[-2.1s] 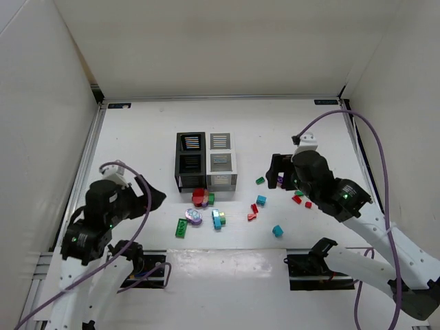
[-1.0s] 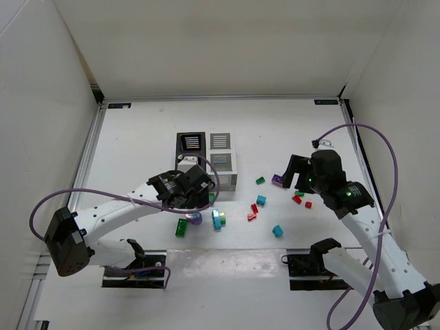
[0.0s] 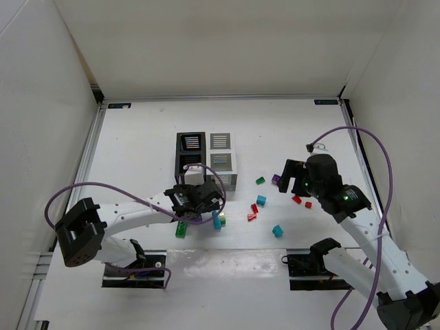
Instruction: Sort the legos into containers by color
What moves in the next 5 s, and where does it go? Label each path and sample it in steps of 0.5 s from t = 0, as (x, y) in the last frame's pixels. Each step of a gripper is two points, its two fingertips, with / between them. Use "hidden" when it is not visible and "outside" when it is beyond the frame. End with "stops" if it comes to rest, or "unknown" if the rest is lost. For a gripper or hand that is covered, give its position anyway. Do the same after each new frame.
red flower-shaped lego: hidden hidden hidden hidden (210, 192) (217, 196) (222, 198) (225, 198) stops
robot's left gripper: (190, 204)/(213, 201) (189, 200)/(211, 198) (191, 198)/(213, 197) (191, 201)/(213, 199) (198, 195)/(221, 198) (213, 195)/(230, 210) (219, 197)/(233, 216) (222, 194)/(235, 215) (223, 190)/(235, 212) stops
robot's right gripper: (278, 182)/(300, 185) (277, 182)/(299, 184) (276, 182)/(297, 183) (276, 182)/(297, 183) (269, 186)/(289, 185) (246, 182)/(257, 179) (228, 191)/(239, 190) (221, 193)/(229, 192) (222, 197)/(228, 197) stops

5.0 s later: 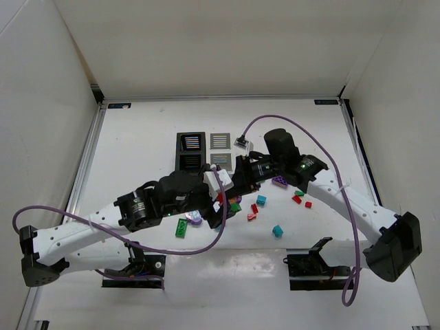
red flower-shaped lego: (226, 196) (238, 176) (251, 160) (252, 157) (253, 157) (249, 160) (254, 157) (275, 149) (296, 155) (294, 163) (285, 167)
purple oval lego with orange pattern: (233, 201) (240, 186) (249, 171) (249, 168) (250, 169) (247, 171) (252, 169) (271, 160) (291, 165) (290, 172) (283, 177)
green square lego: (235, 207) (242, 192) (248, 178) (247, 176) (248, 176) (247, 179) (246, 181) (245, 184) hidden hidden hidden
robot's left gripper: (223, 188)/(235, 213) (214, 184)/(231, 202) (237, 190)/(250, 205) (246, 180)/(255, 198) (245, 169)/(250, 184) (250, 175)/(253, 185) (250, 180)/(252, 187) (242, 183)/(246, 187) (187, 158)/(197, 156) (179, 167)/(191, 165) (176, 168)/(198, 166)
robot's right gripper: (222, 196)/(225, 196) (239, 170)/(242, 170) (250, 159)/(251, 160) (249, 157)/(249, 158) (251, 158)/(251, 158) (247, 160)/(248, 159) (246, 163)/(247, 162) (275, 142)/(279, 142) (291, 156)/(295, 157) (291, 163)/(297, 164) (285, 166)/(290, 167)

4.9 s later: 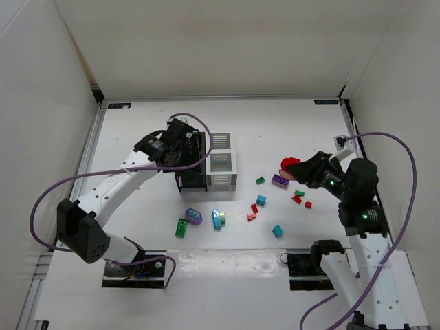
red flower-shaped lego: (291, 165) (258, 179) (249, 185) (245, 176) (247, 164) (258, 153) (271, 145) (285, 152) (290, 159) (288, 160) (267, 158)
purple oval lego with orange pattern: (287, 175) (260, 190) (253, 197) (249, 187) (246, 181) (247, 185) (239, 179) hidden hidden hidden (219, 169)
robot's left gripper: (177, 168)/(197, 166) (214, 169)/(230, 179) (230, 183)/(239, 197) (241, 178)/(247, 194) (245, 177)/(248, 186) (247, 178)/(250, 185) (235, 183)/(241, 187) (216, 161)/(226, 163) (211, 159)/(221, 161) (207, 160)/(226, 165) (178, 162)/(203, 161)
robot's right gripper: (287, 165)/(293, 166) (254, 182)/(255, 179) (245, 191)/(245, 187) (242, 176)/(243, 173) (239, 171)/(240, 168) (247, 166)/(248, 164) (269, 141)/(272, 141) (282, 154)/(287, 155) (287, 160)/(292, 161) (287, 161)/(291, 162) (263, 160)/(269, 159)

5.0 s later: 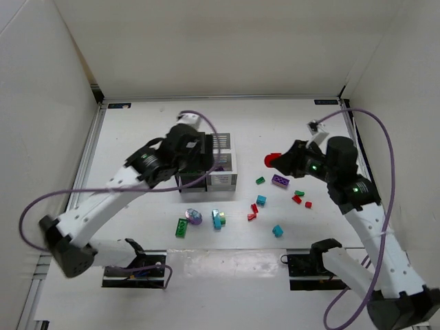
red flower-shaped lego: (274, 160) (217, 138) (195, 140) (190, 142) (192, 146) stops
robot's left gripper: (187, 158)/(212, 160) (142, 208)/(166, 199) (146, 217)/(171, 209) (154, 221)/(178, 214) (157, 227)/(181, 221) (164, 228)/(187, 224) (173, 228)/(195, 226) (182, 221)/(204, 223) (209, 216)/(230, 220) (214, 218)/(231, 221) (219, 218)/(231, 221)
robot's right gripper: (270, 161)/(276, 161) (210, 139)/(216, 137) (190, 140)/(197, 137) (190, 142)/(196, 139) (183, 145)/(199, 137) (214, 140)/(233, 133) (256, 163)/(275, 159) (260, 169)/(280, 166) (269, 172)/(288, 170) (277, 176)/(297, 176) (278, 178)/(297, 178)

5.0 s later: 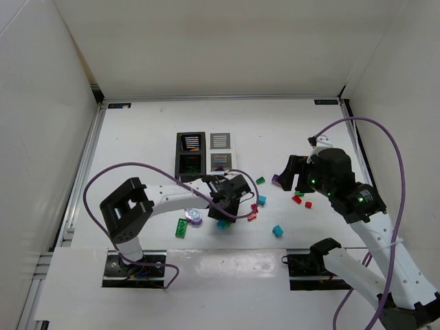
long teal lego: (221, 219) (237, 202) (241, 204) (244, 206) (244, 203) (244, 202) (243, 201) hidden hidden hidden (277, 166)
green square lego: (228, 221) (239, 206) (243, 209) (246, 213) (247, 211) (247, 210) hidden hidden hidden hidden hidden
robot's left gripper: (219, 218)/(231, 221) (231, 200)/(240, 209) (237, 205)/(242, 217) (239, 205)/(244, 218) (240, 202)/(245, 215) (240, 201)/(245, 214) (240, 193)/(248, 213) (238, 191)/(249, 215) (243, 179)/(255, 200) (248, 182)/(255, 193) (244, 184)/(251, 195)
robot's right gripper: (278, 178)/(297, 178) (268, 188)/(282, 187) (248, 204)/(259, 201) (240, 197)/(253, 196) (239, 200)/(248, 199) (239, 200)/(244, 199) (240, 198)/(244, 198) (256, 180)/(260, 184) (256, 182)/(260, 187) (253, 177)/(257, 184) (265, 165)/(267, 172)

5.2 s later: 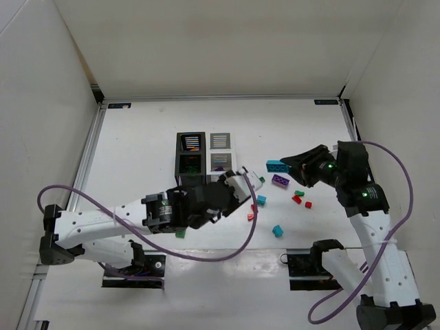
long teal lego: (277, 166) (291, 176) (288, 174) (285, 174) (274, 164) (247, 148) (223, 140) (221, 141) (220, 145) stops
robot's left gripper: (235, 182)/(242, 192) (202, 156)/(212, 160) (194, 157)/(203, 159) (188, 162)/(201, 164) (178, 164)/(201, 168) (155, 177)/(179, 174) (153, 206)/(176, 201) (156, 210)/(179, 204) (160, 213)/(182, 207) (169, 228)/(192, 223) (186, 220)/(210, 219)
robot's right gripper: (282, 160)/(284, 167) (295, 169)/(299, 175) (289, 167)/(295, 172) (288, 167)/(294, 171) (276, 162)/(283, 164) (246, 139)/(253, 138) (218, 132)/(225, 130) (217, 135)/(225, 132) (218, 137)/(235, 131) (258, 182)/(278, 180) (270, 198)/(290, 198)

